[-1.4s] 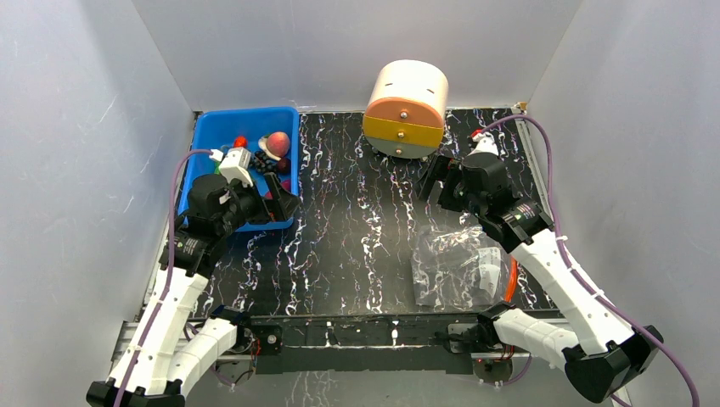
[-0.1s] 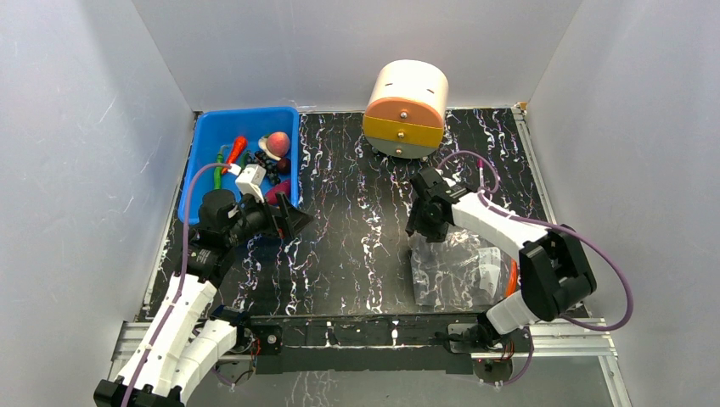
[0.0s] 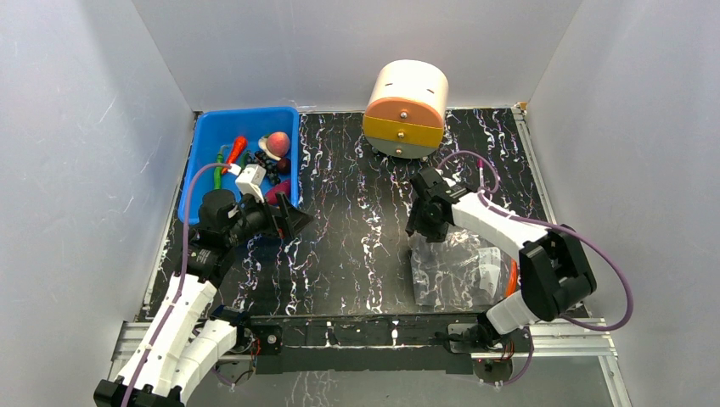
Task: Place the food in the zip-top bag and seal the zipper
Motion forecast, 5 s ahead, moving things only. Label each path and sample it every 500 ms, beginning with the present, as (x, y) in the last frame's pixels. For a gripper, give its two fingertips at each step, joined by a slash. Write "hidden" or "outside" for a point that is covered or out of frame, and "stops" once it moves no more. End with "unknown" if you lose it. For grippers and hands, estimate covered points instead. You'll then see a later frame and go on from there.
clear zip-top bag with orange zipper: (462, 266) (435, 253) (408, 240) (390, 224) (377, 202) (365, 204) (350, 218) (349, 207) (349, 196) (343, 187) (343, 194)
robot's left gripper: (288, 213)/(312, 217) (293, 212)/(315, 220) (307, 216)/(322, 225) (332, 227)/(344, 241) (347, 227)/(358, 245) (346, 220)/(348, 222) (344, 222)/(344, 222) (336, 215)/(336, 215) (336, 205)/(336, 205) (330, 189)/(330, 189) (330, 186)/(330, 186)
robot's right gripper: (413, 234)/(426, 238) (418, 235)/(418, 235) (395, 213)/(395, 213) (374, 183)/(374, 183) (380, 159)/(380, 159) (385, 164)/(385, 164) (390, 179)/(400, 187) (405, 188)/(428, 185) (398, 211)/(415, 192) (395, 226)/(413, 199) (388, 224)/(405, 199)

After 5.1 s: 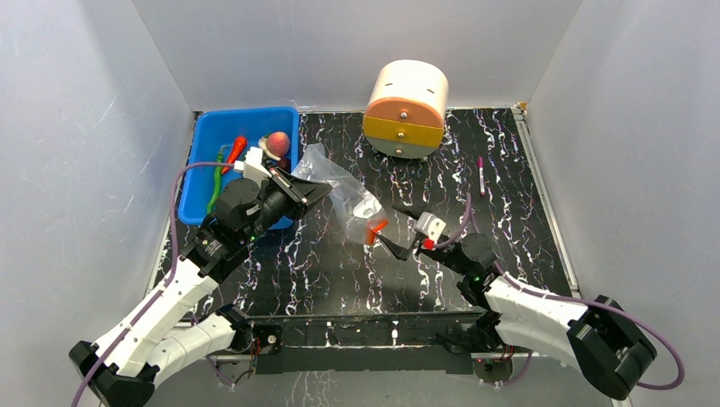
clear zip-top bag with orange zipper: (343, 195) (353, 201) (363, 208) (366, 210) (368, 212) (369, 214) (359, 214) (354, 210) (359, 208) (368, 201) (407, 183)
robot's left gripper: (331, 186)/(331, 186) (332, 190)/(332, 190) (326, 199)/(343, 191) (330, 208)/(346, 212) (334, 218)/(347, 225) (343, 213)/(359, 218) (344, 210)/(344, 210) (342, 203)/(342, 203) (338, 199)/(338, 199) (331, 200)/(331, 200) (311, 197)/(337, 198)
robot's right gripper: (377, 231)/(390, 207) (384, 216)/(384, 216) (400, 209)/(400, 209) (405, 220)/(405, 220) (394, 214)/(394, 214) (377, 214)/(377, 214) (375, 211)/(381, 213) (363, 210)/(369, 213) (373, 213)/(373, 213) (403, 195)/(403, 195) (413, 184)/(413, 184)

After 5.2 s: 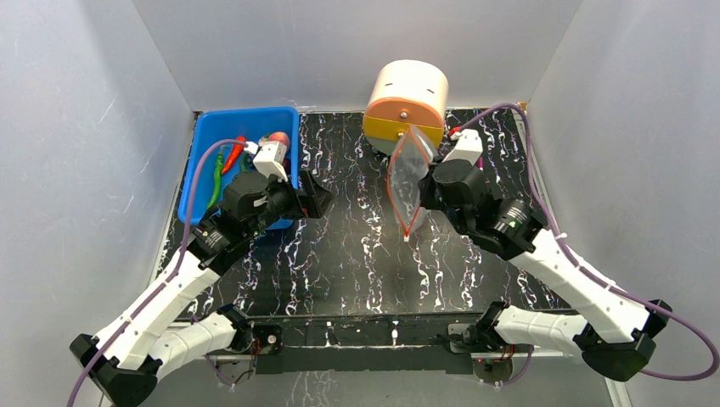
clear zip-top bag with orange zipper: (412, 181) (401, 189) (391, 197) (383, 203) (385, 199) (386, 199) (393, 199) (404, 200) (396, 205) (381, 203) (375, 205)
dark red plum: (283, 165) (283, 165) (283, 165) (283, 165) (283, 165) (283, 165) (278, 165) (271, 165) (289, 171) (326, 187) (350, 198)
robot's left gripper: (303, 192)/(332, 193) (277, 177)/(309, 174) (259, 169)/(274, 163) (258, 167)/(268, 161) (273, 169)/(286, 162) (277, 165)/(289, 160) (280, 167)/(287, 163) (270, 160)/(277, 157) (267, 166)/(274, 163) (295, 177)/(300, 175) (337, 195)/(340, 194)
robot's right gripper: (420, 182)/(420, 182) (409, 205)/(409, 205) (390, 206)/(390, 206) (390, 202)/(390, 202) (393, 198)/(393, 198) (393, 197)/(393, 197) (393, 197)/(393, 197) (403, 196)/(403, 196) (408, 200)/(408, 200) (389, 202)/(389, 202) (375, 197)/(375, 197)

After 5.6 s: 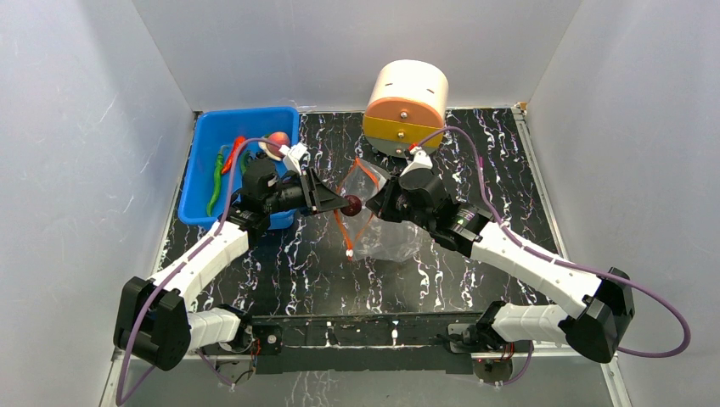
clear zip-top bag with orange zipper: (377, 214) (373, 217) (373, 215) (374, 210) (372, 211) (370, 212) (386, 208) (410, 204) (410, 213) (400, 219) (396, 217)
dark red plum: (351, 205) (345, 207) (361, 221) (381, 236) (382, 238) (382, 238) (398, 233) (422, 229) (425, 234) (416, 238) (412, 236)
robot's left gripper: (344, 205)/(348, 203) (338, 208)/(343, 206) (335, 206)/(346, 203) (329, 203)/(343, 201) (340, 208)/(341, 208) (338, 207)/(338, 207) (340, 202)/(340, 202) (327, 197)/(344, 195) (286, 174)/(309, 168) (255, 169)/(272, 158) (251, 171)/(268, 160)
robot's right gripper: (368, 203)/(368, 203) (366, 204)/(366, 204) (368, 203)/(368, 203) (372, 204)/(372, 204) (370, 207)/(370, 207) (395, 197)/(395, 197) (416, 192)/(416, 192) (427, 196)/(427, 196) (410, 209)/(410, 209) (403, 206)/(403, 206) (401, 207)/(401, 207)

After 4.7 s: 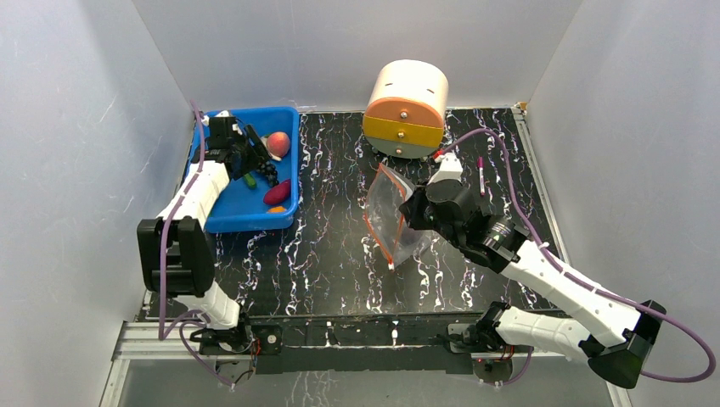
clear zip-top bag with orange zipper: (397, 217) (395, 216) (397, 214) (398, 213) (398, 212) (396, 207) (395, 201) (388, 204) (380, 206) (371, 209) (367, 213)
dark red plum: (412, 237) (412, 235) (412, 235) (413, 234) (413, 233) (411, 228) (409, 224) (403, 227) (396, 231) (388, 235) (385, 240)
bunch of black grapes: (264, 166) (264, 166) (262, 169) (258, 167) (261, 166) (293, 175) (324, 183) (330, 191) (338, 200) (345, 209) (352, 221)
robot's left gripper: (251, 169)/(268, 158) (252, 170)/(269, 160) (259, 173)/(270, 166) (260, 169)/(265, 167) (257, 162)/(261, 159) (279, 159)/(283, 157) (321, 179)/(324, 178) (334, 193)/(335, 193) (346, 209)/(347, 210) (348, 207)/(350, 207) (347, 200)/(349, 199)
robot's right gripper: (402, 206)/(402, 206) (401, 207)/(401, 207) (401, 205)/(401, 205) (400, 202)/(400, 202) (399, 203)/(399, 203) (397, 202)/(397, 202) (401, 191)/(401, 191) (391, 194)/(391, 194) (379, 193)/(379, 193) (371, 194)/(371, 194) (359, 204)/(359, 204)

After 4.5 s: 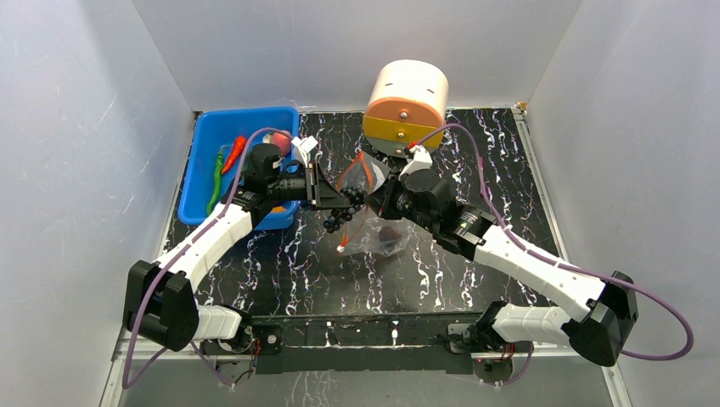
dark red plum: (388, 235) (385, 240) (381, 245) (384, 248) (379, 247) (370, 245) (381, 246) (401, 247) stops
bunch of black grapes: (345, 209) (353, 223) (361, 236) (370, 241) (369, 237) (364, 231) (372, 235) (387, 243) stops
robot's left gripper: (348, 205)/(350, 205) (347, 198)/(349, 196) (348, 195)/(353, 191) (338, 190)/(351, 186) (328, 204)/(340, 203) (336, 208)/(336, 208) (344, 192)/(344, 192) (347, 205)/(352, 204) (330, 183)/(347, 181) (306, 163)/(324, 159) (271, 156)/(281, 149)
robot's right gripper: (365, 199)/(365, 199) (357, 202)/(357, 202) (354, 201)/(354, 201) (369, 196)/(369, 196) (375, 195)/(375, 195) (378, 196)/(378, 196) (411, 188)/(411, 188) (399, 199)/(399, 199) (391, 199)/(391, 199) stops

